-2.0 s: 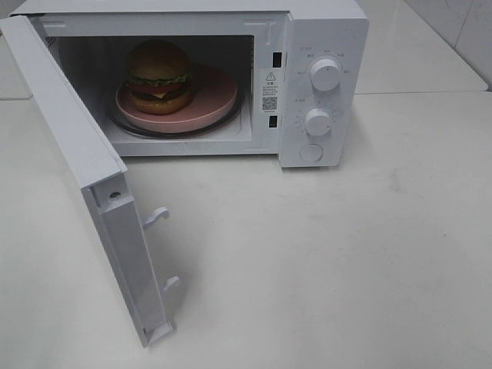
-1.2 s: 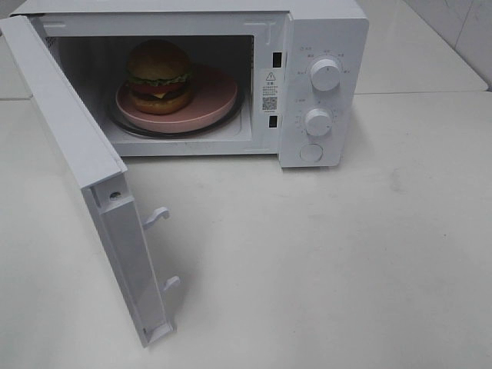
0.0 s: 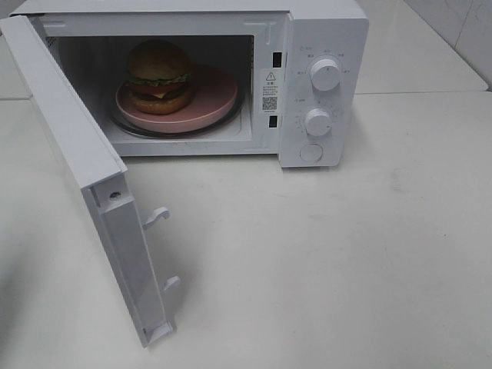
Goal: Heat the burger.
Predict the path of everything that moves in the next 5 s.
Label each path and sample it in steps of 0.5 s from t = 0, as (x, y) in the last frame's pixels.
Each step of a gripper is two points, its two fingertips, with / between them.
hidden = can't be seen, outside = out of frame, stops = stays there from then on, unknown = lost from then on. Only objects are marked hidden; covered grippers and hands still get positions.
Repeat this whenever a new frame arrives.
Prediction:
white microwave door: (86, 174) (86, 174) (86, 174) (91, 171) (127, 133) (156, 102) (156, 99) (157, 96) stops
left gripper: outside outside outside (45, 128)/(48, 135) (109, 105)/(115, 109) (170, 89)/(177, 93) (215, 106)/(220, 111) (259, 123)/(262, 129) (293, 164)/(293, 171) outside outside

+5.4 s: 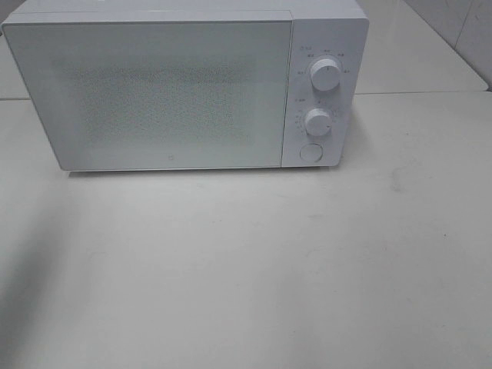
right gripper: outside outside outside outside outside outside outside outside (454, 48)/(458, 41) (423, 70)/(428, 64) (393, 92)/(398, 87)

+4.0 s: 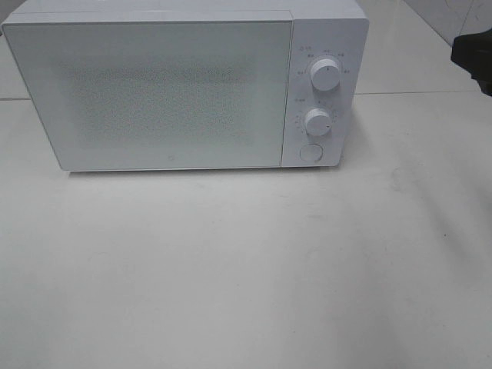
right gripper: (454, 48)/(458, 41) (423, 70)/(428, 64) (393, 92)/(398, 87) (360, 122)/(365, 118) (327, 122)/(333, 120) (310, 116)/(320, 116) (305, 118)/(327, 118) (300, 120)/(334, 120) (302, 121)/(333, 121) (304, 119)/(330, 123) (305, 117)/(329, 127)

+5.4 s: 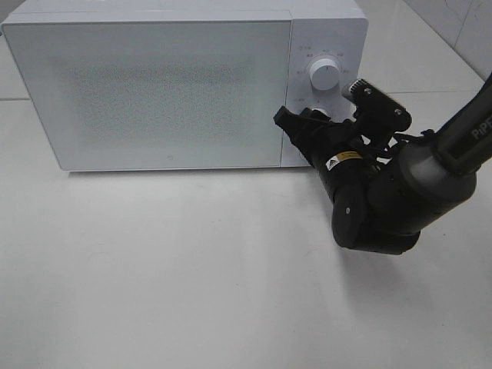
right gripper: (307, 114)/(327, 130) (312, 111)/(324, 133) (314, 110)/(322, 134) (316, 110)/(320, 134) (318, 110)/(318, 135) (320, 110)/(315, 135) (321, 110)/(314, 135) (321, 110)/(314, 134) (317, 109)/(316, 132) (309, 115)/(316, 138) (287, 185)/(290, 190)

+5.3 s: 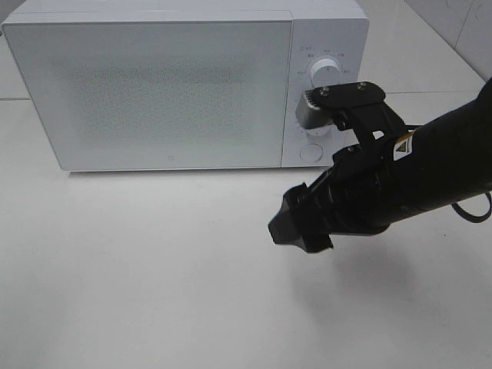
right gripper: (272, 232)/(272, 225) (357, 271)/(351, 261) (402, 251)/(396, 239) outside outside outside outside outside outside outside outside

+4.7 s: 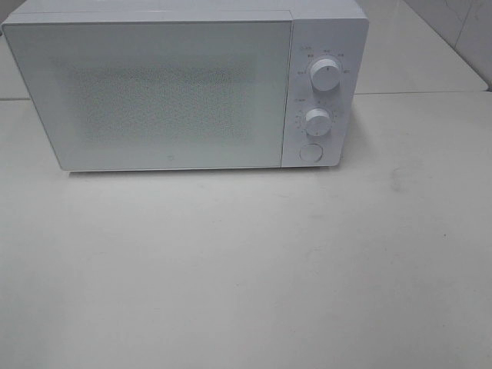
right gripper: outside outside outside outside (476, 66)/(480, 58) (449, 71)/(454, 64) (428, 88)/(433, 81) (406, 116)/(411, 111) (365, 142)/(371, 138) (321, 160)/(327, 158) (305, 163)/(311, 162)

